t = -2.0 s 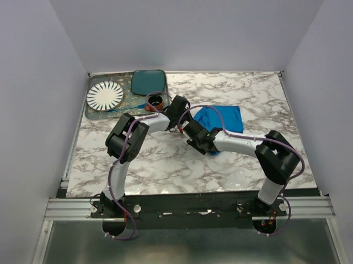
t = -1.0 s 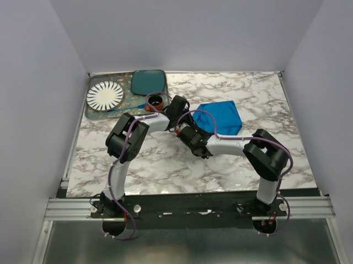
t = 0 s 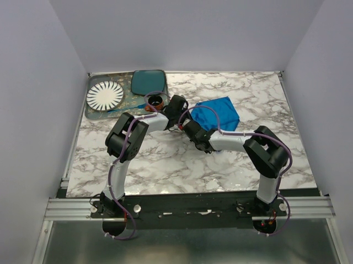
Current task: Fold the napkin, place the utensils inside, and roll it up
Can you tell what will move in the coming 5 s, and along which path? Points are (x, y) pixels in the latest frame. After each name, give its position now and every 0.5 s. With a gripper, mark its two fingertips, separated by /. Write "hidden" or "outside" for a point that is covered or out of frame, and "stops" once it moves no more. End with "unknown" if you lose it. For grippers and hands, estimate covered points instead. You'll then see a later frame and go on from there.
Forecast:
blue napkin: (215, 120) (213, 121) (209, 128) (209, 131) (212, 131) (212, 132) (213, 132) (214, 131) stops
robot's left gripper: (196, 127)/(196, 127) (193, 125)/(195, 124) (185, 122)/(191, 119) (180, 124)/(189, 122) (188, 135)/(196, 133) (186, 135)/(195, 132) (189, 133)/(190, 133) stops
robot's right gripper: (210, 138)/(210, 138) (205, 139)/(205, 139) (198, 145)/(198, 145) (198, 147)/(198, 147) (198, 147)/(198, 147) (198, 147)/(198, 147) (198, 147)/(198, 147) (199, 139)/(204, 139) (194, 148)/(201, 144) (194, 148)/(199, 144) (197, 142)/(200, 140)

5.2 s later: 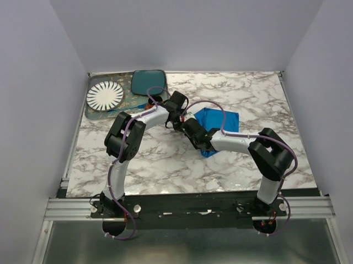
blue napkin: (213, 130) (209, 133) (205, 136) (206, 137) (207, 138) (209, 139) (210, 139) (210, 139) (210, 139) (209, 139) (205, 139)
robot's left gripper: (189, 131)/(189, 131) (181, 129)/(187, 129) (175, 138)/(187, 137) (180, 142)/(190, 139) (184, 139)/(189, 136) (185, 138)/(188, 137) (185, 138)/(188, 137) (185, 138)/(188, 137) (184, 137)/(186, 136) (184, 137)/(187, 136) (177, 139)/(186, 136)
robot's right gripper: (198, 141)/(198, 141) (192, 144)/(192, 144) (192, 147)/(192, 147) (193, 149)/(193, 149) (193, 148)/(193, 148) (194, 148)/(195, 148) (191, 146)/(201, 144) (190, 149)/(200, 144) (187, 150)/(196, 146) (187, 150)/(192, 148) (186, 148)/(186, 148)

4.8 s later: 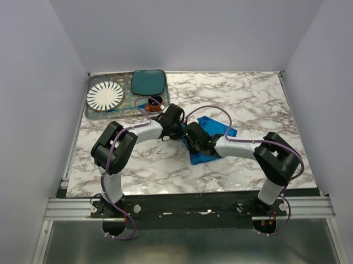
blue napkin: (208, 140) (201, 138) (201, 140) (202, 141) (202, 140) (203, 140) (203, 140) (204, 141) (200, 141) (195, 141) (195, 141)
robot's left gripper: (183, 137)/(186, 136) (172, 140)/(183, 138) (174, 140)/(185, 137) (179, 136)/(179, 136) (180, 138)/(180, 138) (180, 138)/(180, 138) (180, 139)/(180, 139) (180, 139)/(180, 139) (176, 137)/(182, 136) (174, 135)/(179, 134) (179, 139)/(181, 139)
robot's right gripper: (188, 149)/(190, 148) (186, 149)/(186, 149) (189, 153)/(189, 153) (192, 152)/(192, 152) (188, 151)/(197, 146) (185, 150)/(196, 141) (186, 155)/(194, 148) (189, 156)/(191, 154) (187, 155)/(187, 154) (184, 155)/(184, 155) (184, 156)/(184, 156)

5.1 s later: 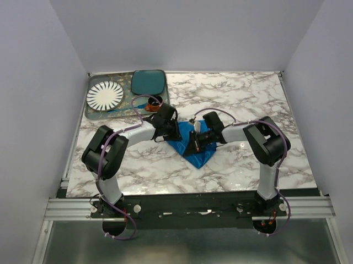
robot's left gripper: (179, 139)/(181, 138) (179, 137)/(180, 137) (179, 137)/(179, 137) (180, 136)/(180, 136) (180, 136)/(180, 135) (170, 132)/(174, 131) (162, 135)/(175, 131) (164, 148)/(176, 143) (169, 145)/(179, 140) (171, 146)/(180, 140) (178, 142)/(181, 140)
robot's right gripper: (184, 156)/(185, 156) (191, 149)/(197, 147) (187, 157)/(196, 148) (187, 154)/(195, 145) (187, 151)/(189, 149) (184, 151)/(185, 150) (182, 154)/(183, 154) stops

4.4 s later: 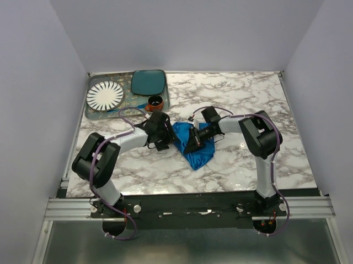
robot's left gripper: (170, 147)/(179, 141) (176, 142)/(182, 139) (179, 140)/(180, 139) (179, 140)/(180, 139) (179, 140)/(180, 139) (172, 141)/(180, 137) (168, 139)/(179, 135) (175, 136)/(182, 133) (177, 136)/(179, 135) stops
robot's right gripper: (184, 154)/(185, 154) (185, 153)/(185, 153) (188, 148)/(193, 147) (181, 152)/(190, 146) (183, 154)/(190, 149) (186, 150)/(187, 150) (185, 149)/(185, 149) (186, 149)/(186, 149) (186, 141)/(192, 140) (180, 150)/(189, 143) (186, 150)/(189, 147)

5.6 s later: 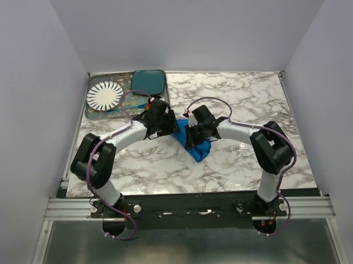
robot's left gripper: (170, 133)/(180, 130) (174, 137)/(182, 135) (179, 136)/(181, 135) (182, 132)/(183, 131) (185, 135)/(185, 135) (186, 135)/(186, 135) (186, 135)/(187, 135) (186, 136)/(186, 135) (177, 130)/(185, 128) (179, 130)/(183, 129) (183, 133)/(185, 132)
robot's right gripper: (186, 148)/(187, 147) (184, 152)/(184, 153) (185, 152)/(185, 152) (185, 150)/(185, 150) (186, 149)/(187, 149) (185, 143)/(194, 140) (184, 153)/(194, 147) (185, 150)/(189, 148) (184, 150)/(185, 150) (186, 152)/(187, 152) (188, 153)/(189, 153)

